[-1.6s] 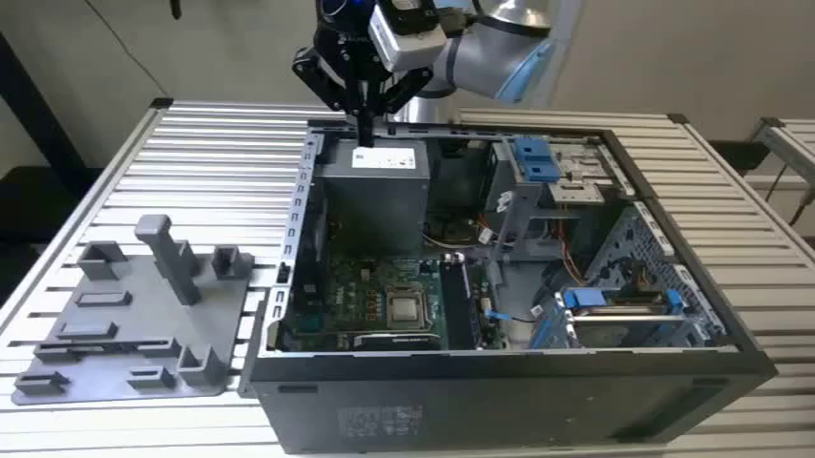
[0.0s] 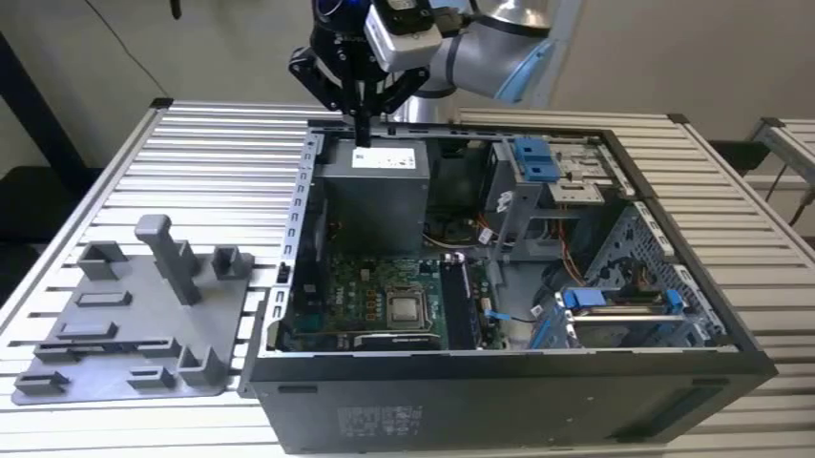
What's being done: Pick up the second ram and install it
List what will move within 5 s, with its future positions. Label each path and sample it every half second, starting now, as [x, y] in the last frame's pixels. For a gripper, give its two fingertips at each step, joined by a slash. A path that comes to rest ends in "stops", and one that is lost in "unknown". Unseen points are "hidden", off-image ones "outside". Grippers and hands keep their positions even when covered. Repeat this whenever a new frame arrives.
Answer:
gripper: [363, 141]/[363, 141] [361, 141]/[360, 141] [359, 141]/[359, 141] [359, 141]/[359, 141] [359, 141]/[359, 141] [357, 141]/[357, 141] [348, 141]/[348, 141] [336, 141]/[335, 141] [323, 141]/[323, 141] [311, 141]/[310, 141] [299, 141]/[298, 141]

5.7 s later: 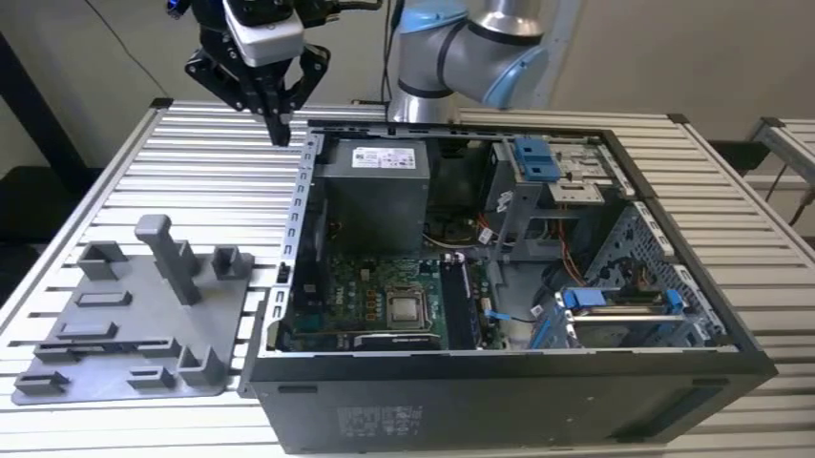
gripper: [283, 142]/[283, 142] [272, 142]/[272, 142] [261, 142]/[261, 142] [250, 142]/[249, 142] [239, 142]/[238, 142] [229, 142]/[228, 142] [219, 142]/[218, 142] [210, 142]/[210, 142] [205, 142]/[204, 142] stops

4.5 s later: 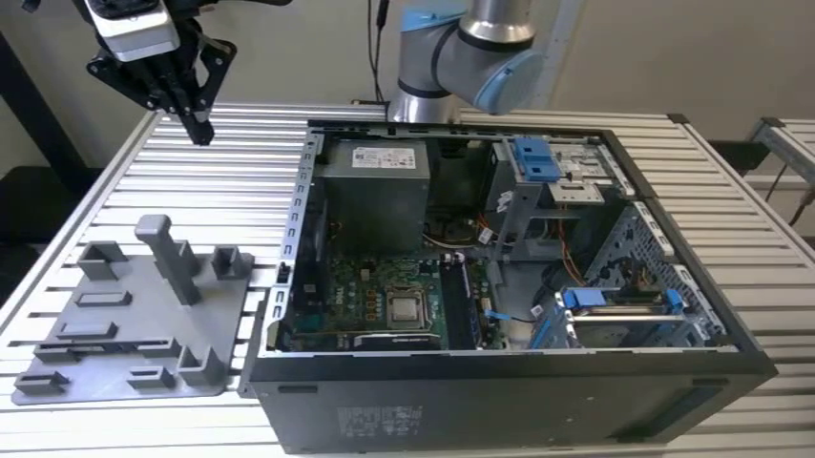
gripper: [204, 142]/[204, 142] [201, 142]/[200, 142] [181, 142]/[180, 142] [174, 142]/[173, 142] [166, 141]/[165, 141] [164, 141]/[164, 142] [164, 142]/[164, 142] [164, 142]/[163, 142] [157, 142]/[157, 142] [148, 142]/[148, 142] [141, 142]/[141, 142]

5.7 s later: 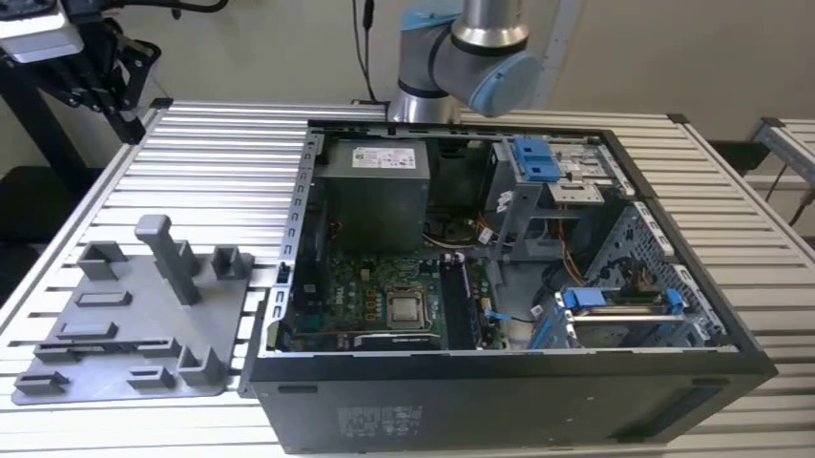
gripper: [135, 142]/[134, 142] [129, 142]/[128, 142] [125, 142]/[124, 142] [125, 142]/[124, 142] [119, 142]/[118, 142] [97, 142]/[96, 142] [77, 142]/[77, 142] [73, 142]/[73, 142] [72, 142]/[71, 142] [70, 142]/[69, 142] [63, 145]/[63, 145]

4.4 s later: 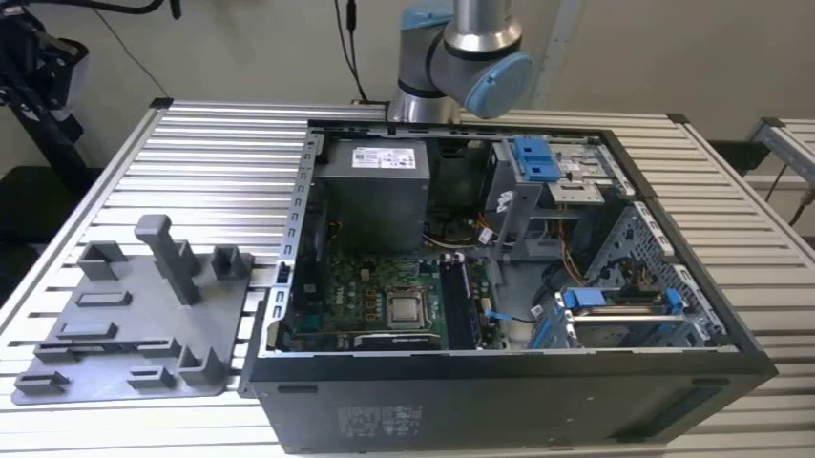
gripper: [71, 142]/[70, 142] [65, 144]/[64, 144] [58, 148]/[57, 148] [53, 151]/[52, 151] [48, 153]/[48, 153] [45, 155]/[44, 155] stops

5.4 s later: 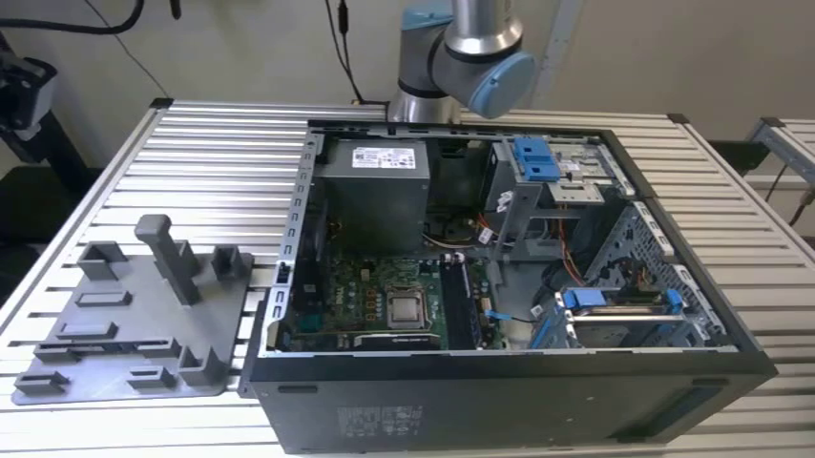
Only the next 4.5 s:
gripper: [38, 162]/[37, 162] [41, 176]/[41, 176] [43, 184]/[42, 184] [41, 196]/[40, 196] [44, 207]/[43, 207] [47, 220]/[47, 220] [52, 232]/[51, 232] [58, 242]/[57, 242] [62, 248]/[62, 248] [63, 248]/[62, 248]

